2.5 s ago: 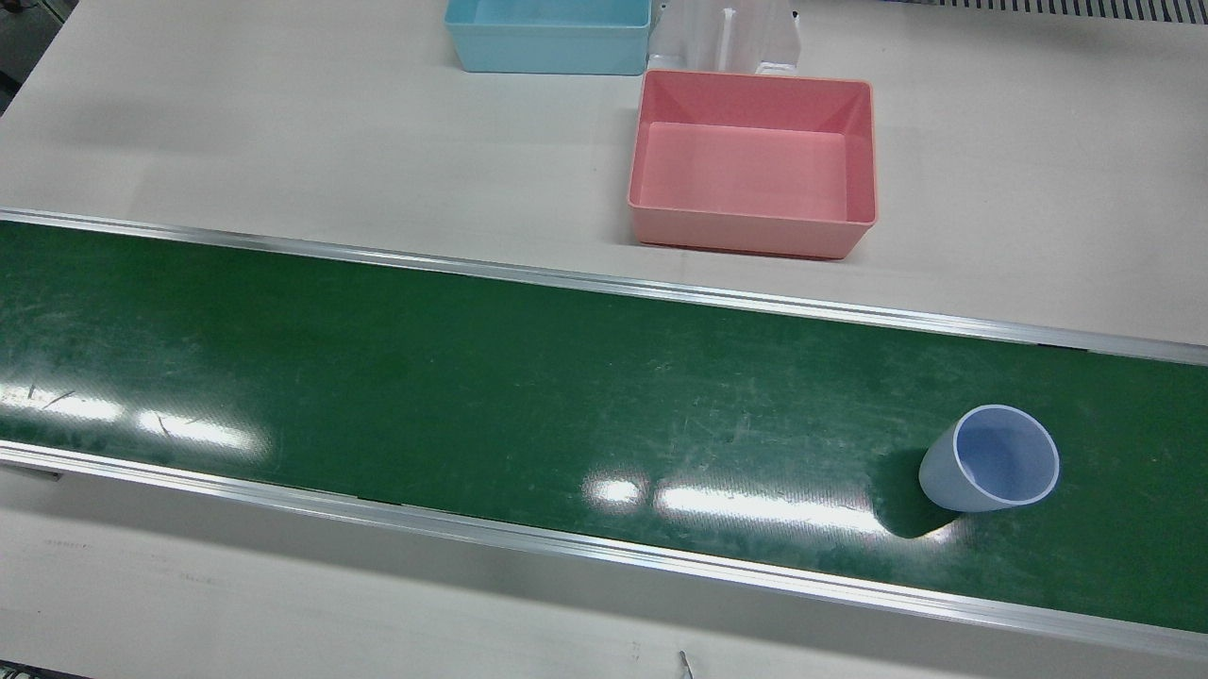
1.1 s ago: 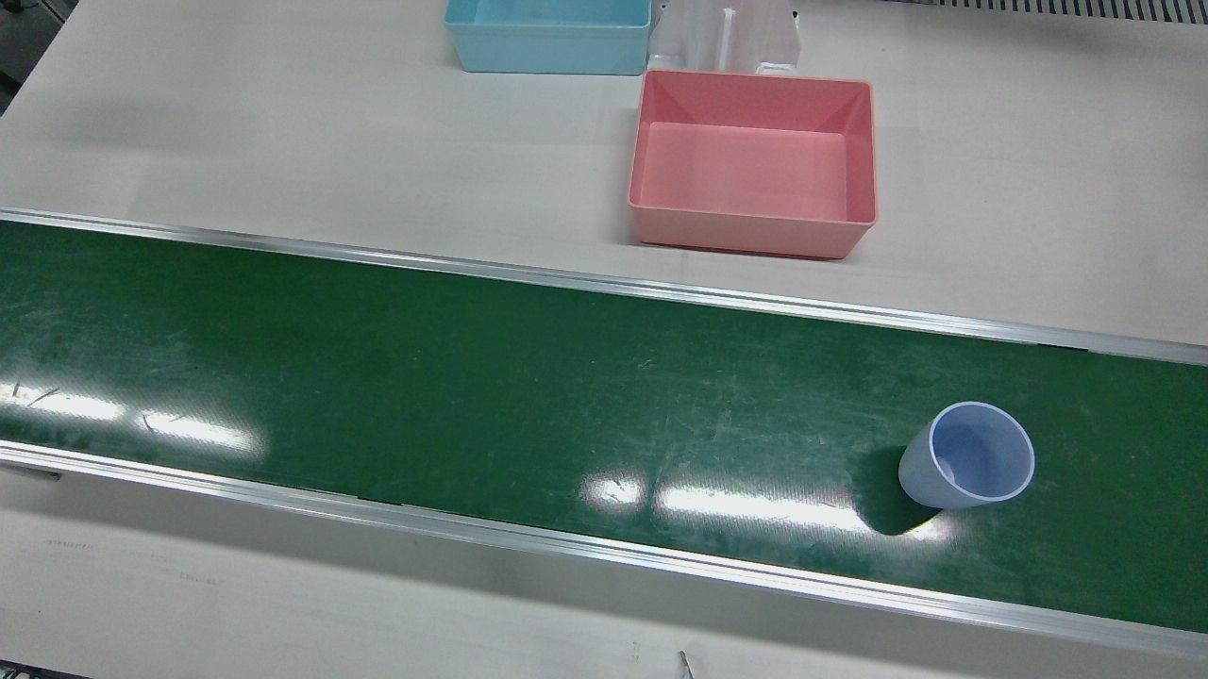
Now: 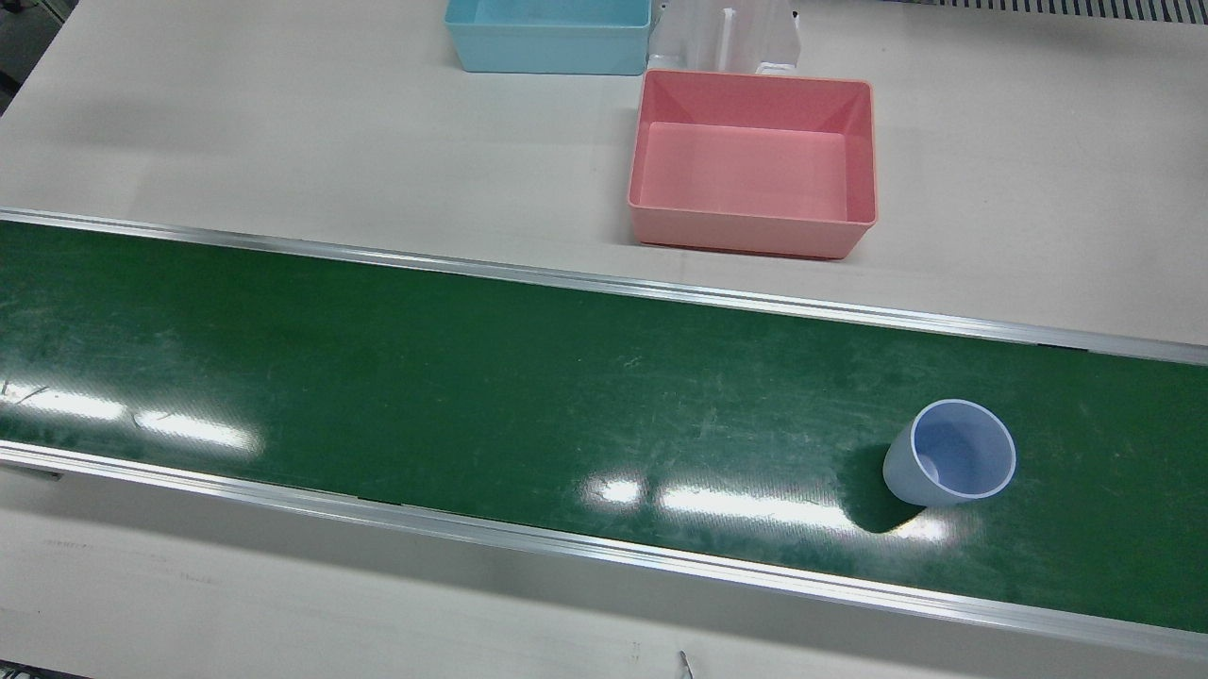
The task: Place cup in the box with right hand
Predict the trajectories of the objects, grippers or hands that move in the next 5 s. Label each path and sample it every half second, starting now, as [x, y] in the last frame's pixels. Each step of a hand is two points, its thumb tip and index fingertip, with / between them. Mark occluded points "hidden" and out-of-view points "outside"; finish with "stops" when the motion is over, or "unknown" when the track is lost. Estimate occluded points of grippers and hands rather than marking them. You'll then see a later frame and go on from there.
light blue plastic cup: [951, 453] [942, 451] [933, 450] [924, 449] [916, 448] [909, 447] [902, 446] [896, 444] [889, 443] [883, 442] [876, 441]

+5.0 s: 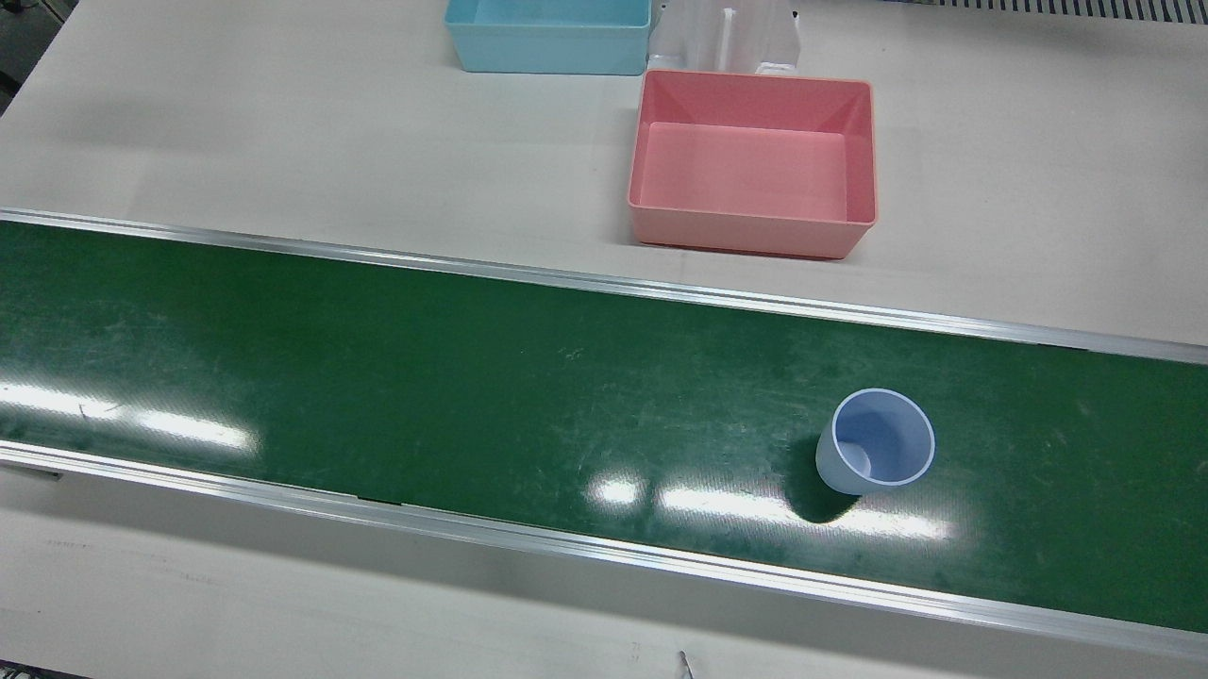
light blue plastic cup: [876, 441] [869, 440] [862, 440] [854, 439] [847, 438] [840, 437] [833, 435] [825, 434] [818, 433] [811, 432] [803, 431]

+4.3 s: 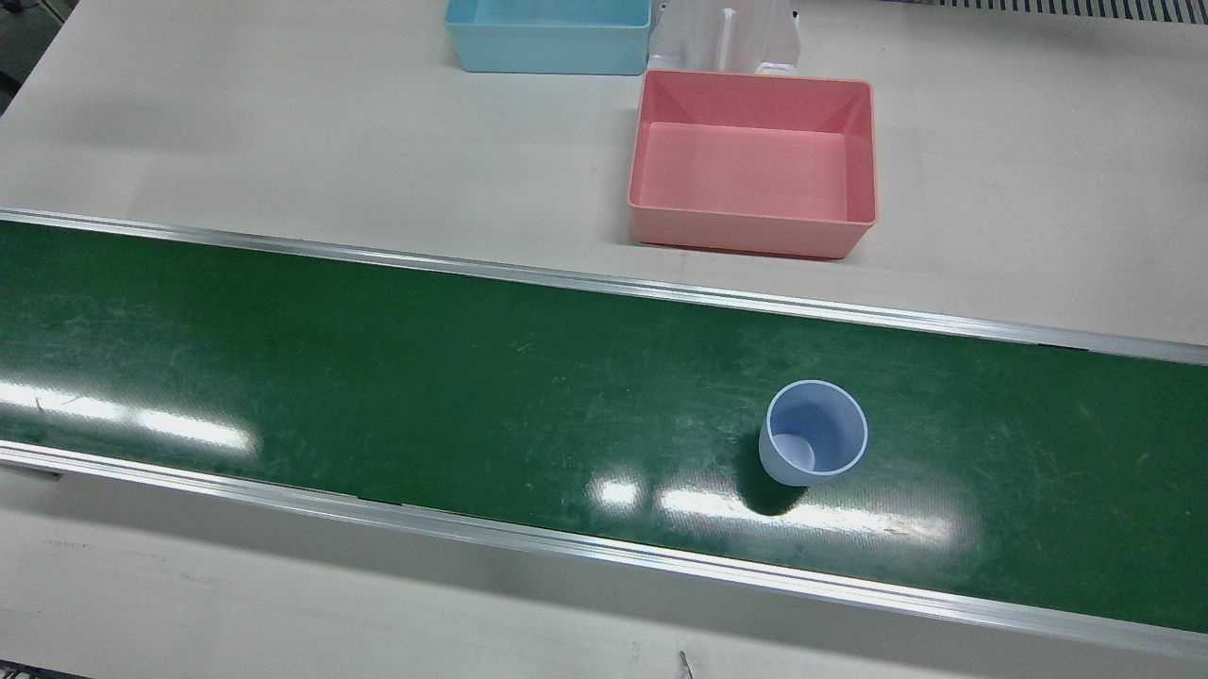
light blue plastic cup: [813, 432] [805, 431] [797, 430] [790, 429] [783, 429] [776, 427] [769, 425] [761, 424] [753, 423] [745, 422] [737, 422]

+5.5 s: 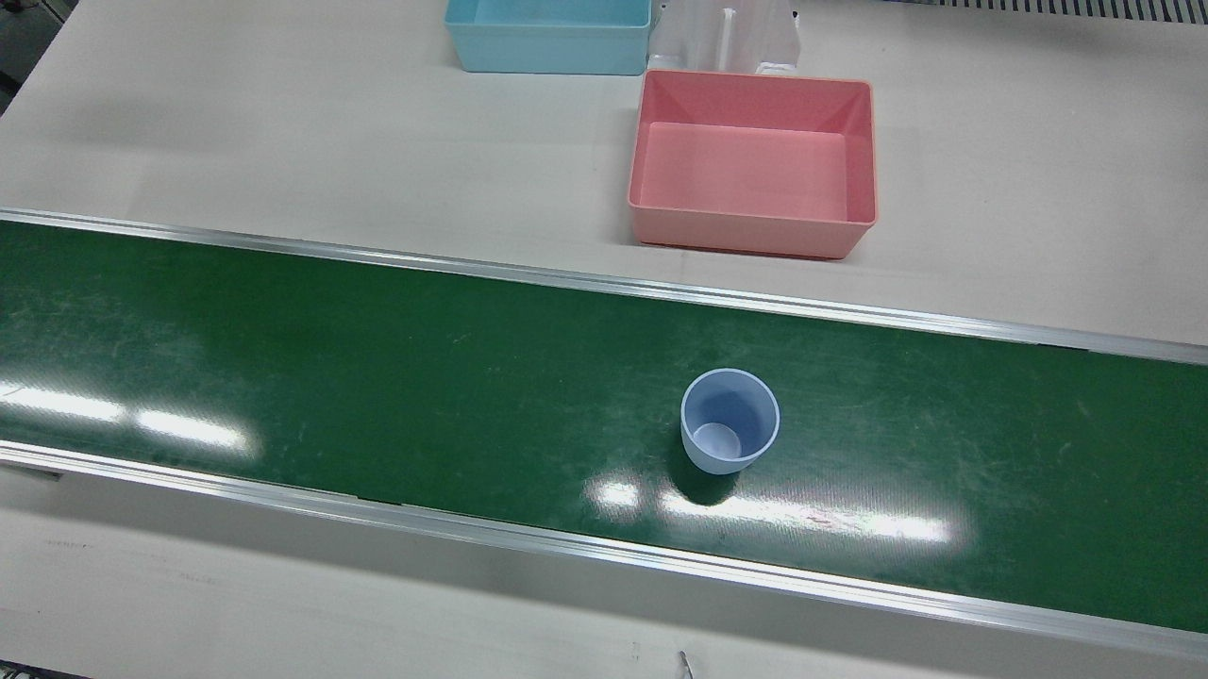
light blue plastic cup: [729, 421] [721, 419] [714, 418] [706, 417] [698, 415] [691, 415] [683, 414] [676, 413] [668, 412] [660, 410] [652, 409]
white five-fingered robot hand: outside outside outside outside outside outside outside [345, 281]/[355, 294] [374, 296]/[360, 326] [403, 312]/[365, 360] [409, 319]/[348, 377]

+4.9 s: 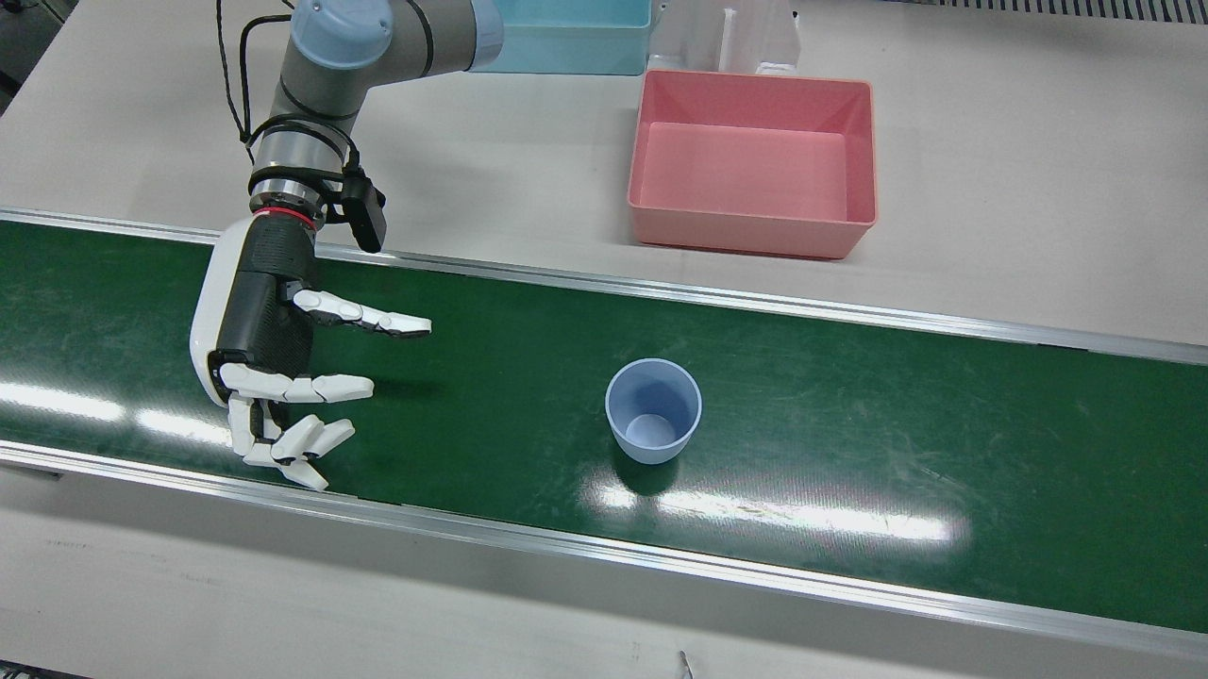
light blue plastic cup: [653, 409] [645, 409] [638, 408] [631, 407] [623, 405] [616, 404] [609, 403] [601, 403] [593, 402] [586, 400] [579, 399]
white five-fingered robot hand: [428, 326]/[370, 389] [289, 275]/[213, 311] [209, 275]/[117, 311] [260, 334]/[172, 385] [364, 390]/[291, 469] [416, 342]/[356, 466] [456, 310]/[404, 461] [474, 307]/[426, 452] [493, 304]/[448, 443] [524, 315]/[482, 435] [525, 314]/[485, 435]

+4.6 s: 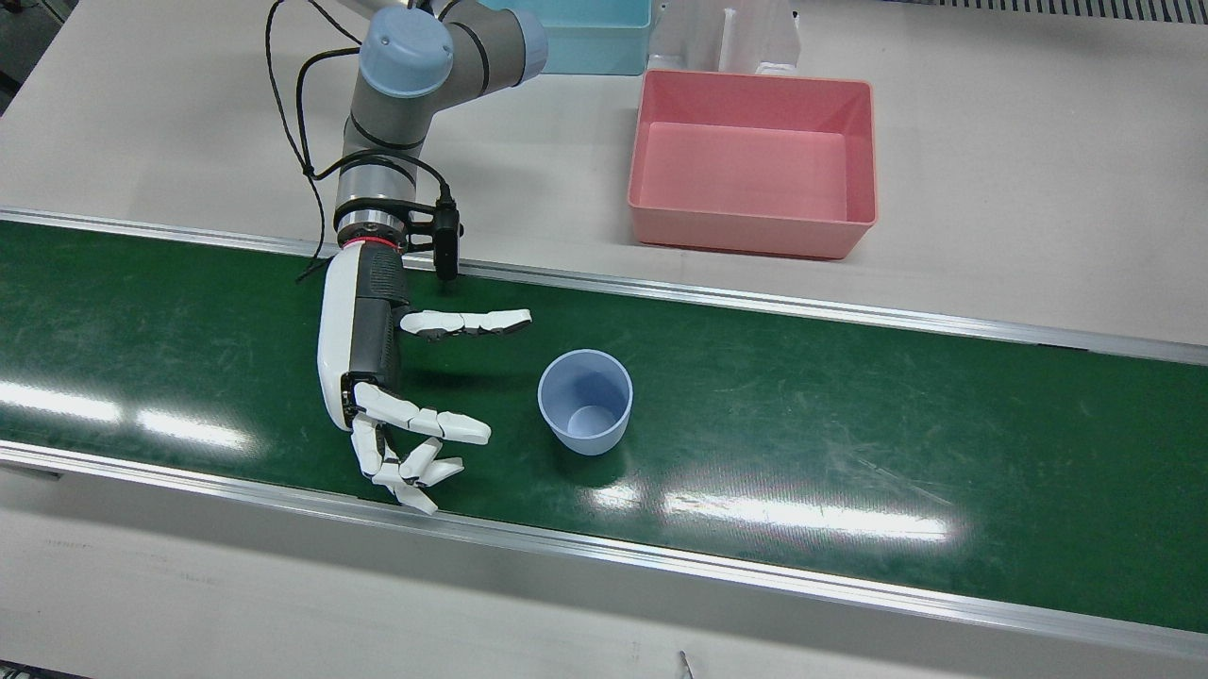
light blue plastic cup: [585, 400] [578, 399] [572, 399] [565, 398] [558, 397] [552, 396] [545, 395] [538, 394] [531, 393] [525, 392] [519, 391]
white five-fingered robot hand: [528, 317]/[487, 434] [524, 314]/[484, 436] [520, 311]/[482, 438] [516, 308]/[480, 439] [514, 312]/[473, 445] [512, 316]/[466, 450] [505, 320]/[457, 449] [498, 323]/[448, 446] [470, 302]/[436, 449] [459, 295]/[432, 444] [470, 307]/[434, 431]

